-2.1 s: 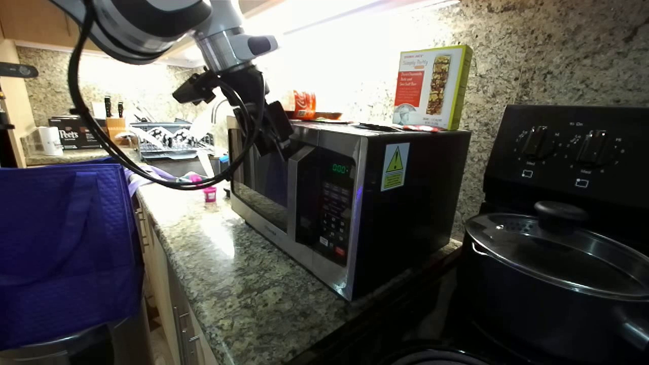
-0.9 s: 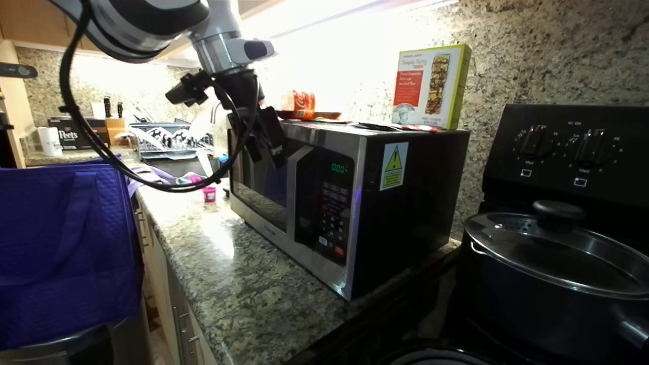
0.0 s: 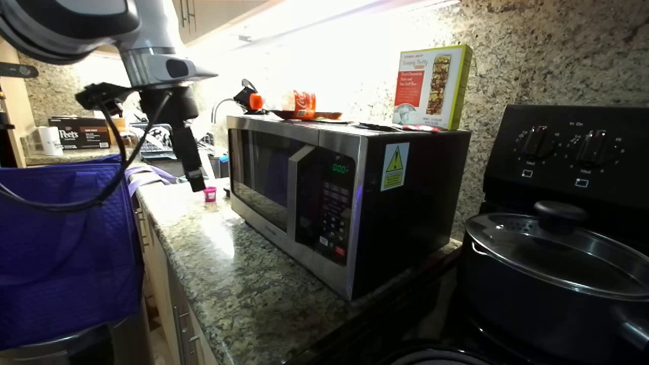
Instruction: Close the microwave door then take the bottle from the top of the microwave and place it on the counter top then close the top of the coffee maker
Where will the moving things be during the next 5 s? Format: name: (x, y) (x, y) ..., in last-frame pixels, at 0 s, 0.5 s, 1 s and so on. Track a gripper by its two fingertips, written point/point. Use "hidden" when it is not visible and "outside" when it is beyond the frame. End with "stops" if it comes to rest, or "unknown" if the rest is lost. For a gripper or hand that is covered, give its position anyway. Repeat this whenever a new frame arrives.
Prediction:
clear plastic bottle with orange cap: (298, 104) (298, 104) (298, 104) (298, 104) (298, 104) (298, 104) (298, 104) (297, 104) (293, 101) (247, 103) (195, 106)
gripper: (201, 193)/(195, 182) (164, 136)/(170, 137) (162, 118)/(170, 123) (184, 83)/(183, 93) (236, 59)/(222, 69) (263, 81)/(247, 80) (271, 97)/(255, 97) (272, 112)/(263, 111) (270, 110)/(263, 110) (224, 90)/(218, 93) (150, 93)/(142, 98)

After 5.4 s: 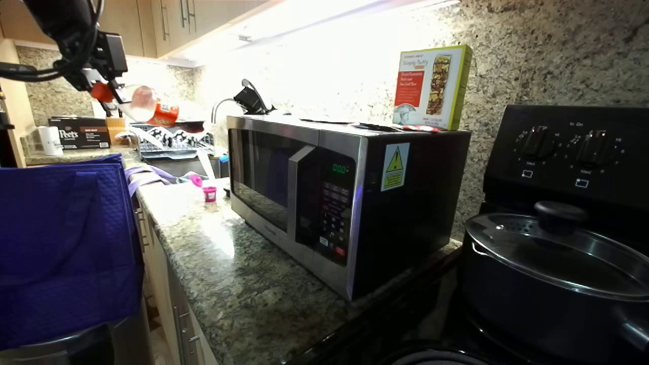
clear plastic bottle with orange cap: (153, 108) (164, 120) (174, 133) (180, 153) (175, 156) (182, 172) (189, 189) (194, 202) (196, 210) stops
gripper: (125, 104)/(113, 110) (127, 118)/(111, 124) (172, 132)/(157, 138) (186, 168)/(170, 172) (182, 173)/(165, 177) (179, 194)/(162, 197) (197, 214)/(181, 219) (207, 218)/(192, 224) (209, 220)/(192, 226) (224, 208)/(192, 222) (215, 193)/(178, 206)

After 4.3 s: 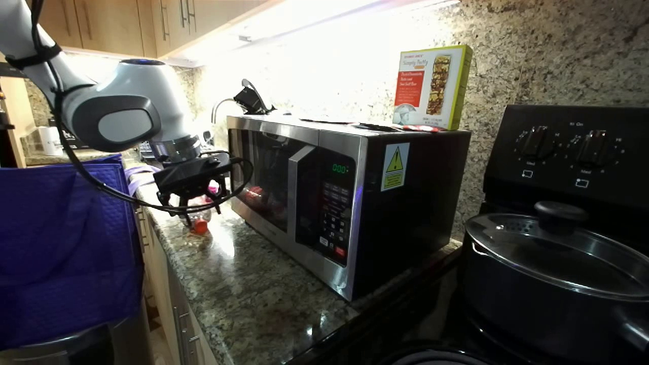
gripper: (217, 214)/(192, 224) (225, 202)/(190, 217) (191, 175)/(152, 187) (156, 147)/(116, 161) (150, 153)/(108, 164) (147, 121)/(105, 128) (144, 121)/(102, 128) (139, 90)/(105, 101) (165, 78)/(140, 94) (168, 78)/(144, 93) (197, 58)/(172, 80)

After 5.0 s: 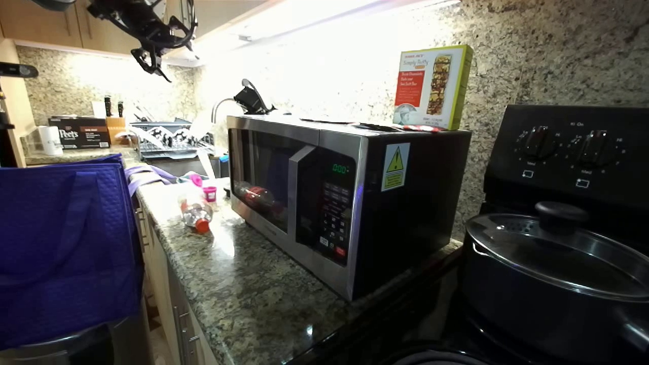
gripper: (197, 58)/(172, 80) (214, 57)/(195, 77) (218, 53)/(202, 73) (233, 54)/(221, 76) (238, 70)/(221, 88) (243, 78)/(226, 95) (245, 78)/(228, 96) (251, 78)/(237, 97) (250, 83)/(236, 101) (227, 89)/(210, 104) (237, 85)/(221, 101)

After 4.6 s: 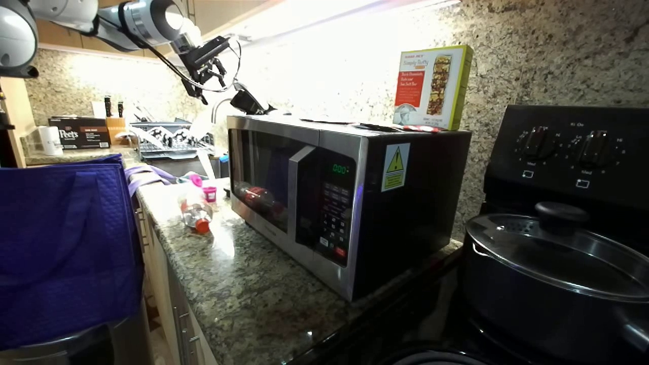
gripper: (225, 89)/(208, 104) (239, 85)/(224, 101) (240, 92)/(221, 107) (219, 99)/(197, 110) (225, 93)/(203, 106) (218, 90)/(194, 101) (222, 101)/(197, 111) (224, 99)/(200, 110) (216, 84)/(193, 97) (226, 90)/(202, 103) (235, 99)/(211, 112)

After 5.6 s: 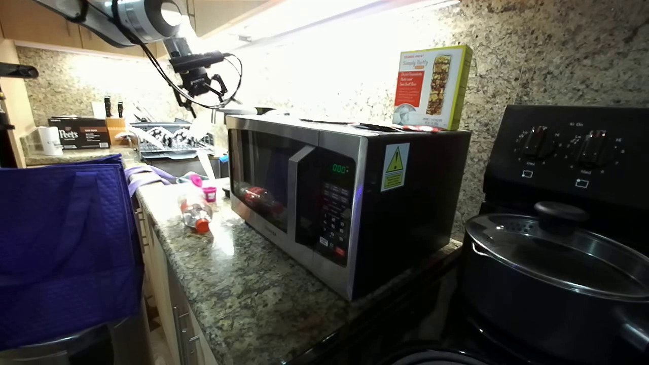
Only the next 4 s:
gripper: (223, 109)/(197, 118) (223, 106)/(198, 116) (206, 76)/(182, 90) (156, 58)/(128, 72) (152, 44)/(122, 62) (131, 35)/(90, 49) (55, 19)/outside outside outside

